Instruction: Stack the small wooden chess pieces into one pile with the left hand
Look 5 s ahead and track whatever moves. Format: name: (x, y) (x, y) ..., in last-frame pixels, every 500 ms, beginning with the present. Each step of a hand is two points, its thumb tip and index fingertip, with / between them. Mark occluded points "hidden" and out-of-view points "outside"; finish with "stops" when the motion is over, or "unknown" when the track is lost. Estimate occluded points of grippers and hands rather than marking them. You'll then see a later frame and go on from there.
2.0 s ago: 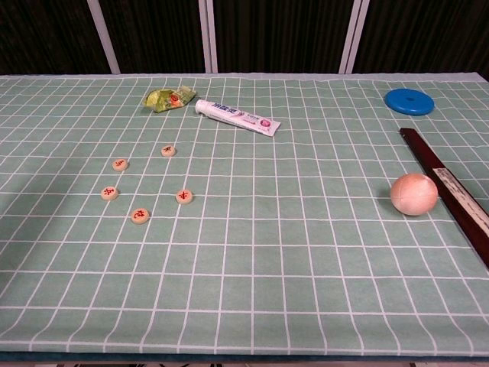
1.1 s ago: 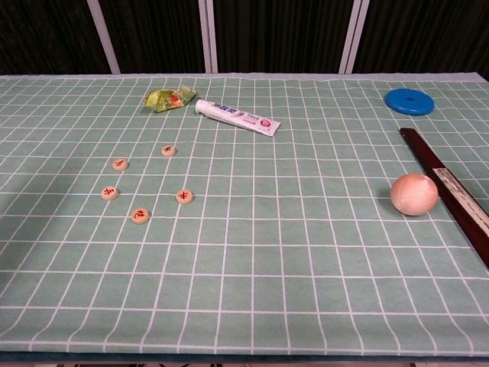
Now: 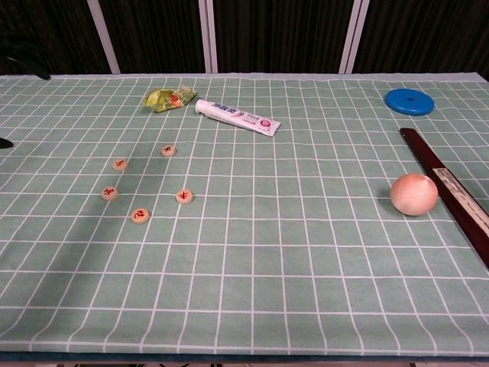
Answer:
wooden chess piece with red character: (184, 196) (184, 196) (184, 196) (184, 196) (184, 196) (184, 196) (178, 193) (156, 186) (145, 198) (139, 206) (141, 210)
left robot hand: (11, 144)/(48, 78) (133, 180)/(157, 144) (181, 197)/(198, 171) (181, 203)/(194, 182) (180, 206)/(189, 189) (179, 206)/(188, 190) (173, 202)/(182, 186) (151, 195)/(161, 178) (139, 207)/(150, 191) (133, 214)/(145, 198) (134, 219)/(147, 203)

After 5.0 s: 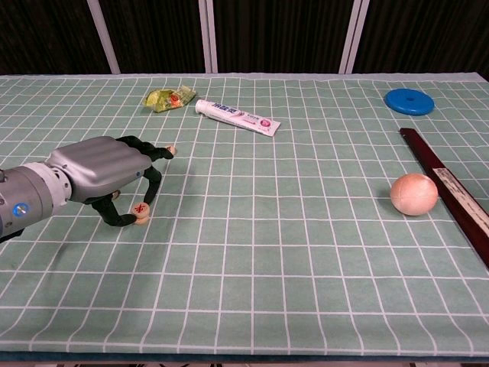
left robot hand: (134, 219)/(147, 203) (136, 220)/(149, 204) (133, 217)/(146, 201) (132, 216)/(146, 200) (131, 217)/(146, 201) (123, 212)/(141, 193) (122, 216)/(140, 196) stops

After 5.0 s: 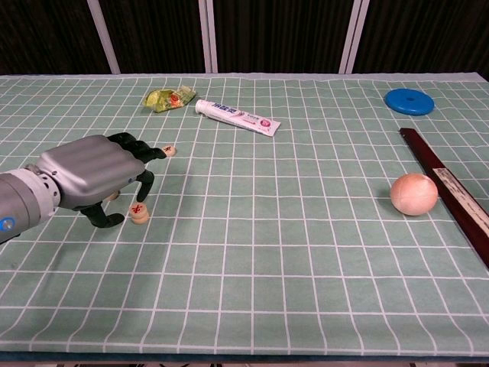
wooden chess piece with red character: (109, 193) (109, 193) (109, 193) (109, 193) (109, 194) (109, 194) (111, 191) (122, 186) (132, 201) (135, 205) (136, 205)
left robot hand: (123, 218)/(140, 200) (109, 203)/(127, 182) (103, 200)/(120, 179) (102, 200)/(115, 182) (101, 201)/(113, 185) (102, 202)/(114, 187) (105, 199)/(117, 184) (116, 194)/(128, 178) (125, 208)/(138, 193) (128, 213)/(142, 197) (129, 213)/(143, 197)

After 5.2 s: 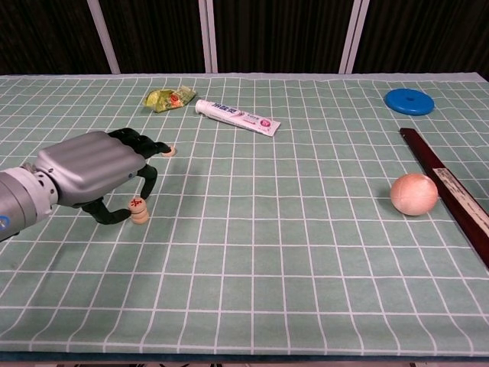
wooden chess piece with red character: hidden hidden (120, 164) (120, 164) (120, 164) (120, 165) (121, 163) (122, 153) (119, 158) (125, 183) (136, 196)
left robot hand: (129, 213)/(144, 197) (128, 210)/(146, 190) (111, 176)/(128, 152) (106, 162)/(120, 138) (109, 167)/(121, 146) (115, 173)/(126, 156) (119, 172)/(129, 158) (121, 161)/(130, 148) (116, 168)/(129, 153) (121, 193)/(136, 179) (131, 205)/(146, 190)

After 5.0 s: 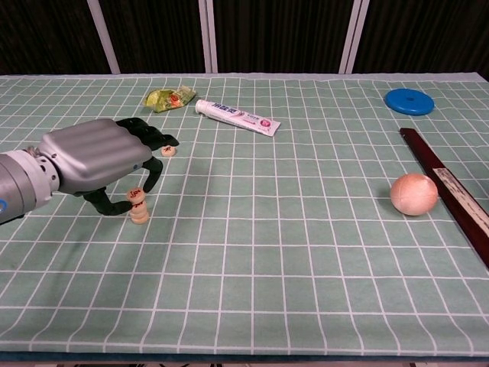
left robot hand: (131, 205)/(146, 190) (128, 206)/(144, 190) (131, 209)/(147, 194) (132, 209)/(151, 193) (133, 166)/(152, 143) (145, 145)/(160, 123) (161, 150)/(172, 133) (175, 159)/(182, 149) (170, 160)/(178, 146) (163, 159)/(171, 146) (164, 160)/(172, 147)

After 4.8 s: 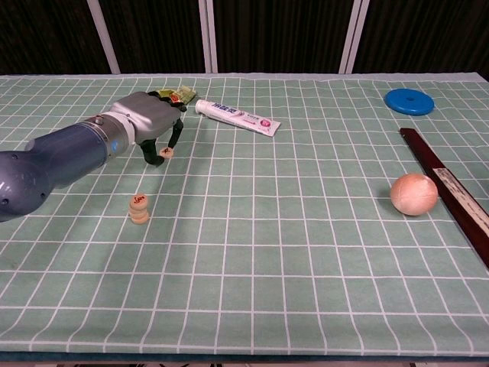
wooden chess piece with dark character: (167, 153) (169, 154) (171, 140) (137, 141) (124, 164) (129, 184) (132, 190) (134, 193) (137, 193) stops
left robot hand: (163, 160)/(170, 147) (165, 161)/(173, 148) (167, 147)/(175, 133) (132, 149)/(144, 135) (117, 172)/(132, 158) (121, 192)/(138, 178) (125, 199)/(141, 184) (126, 201)/(143, 187) stops

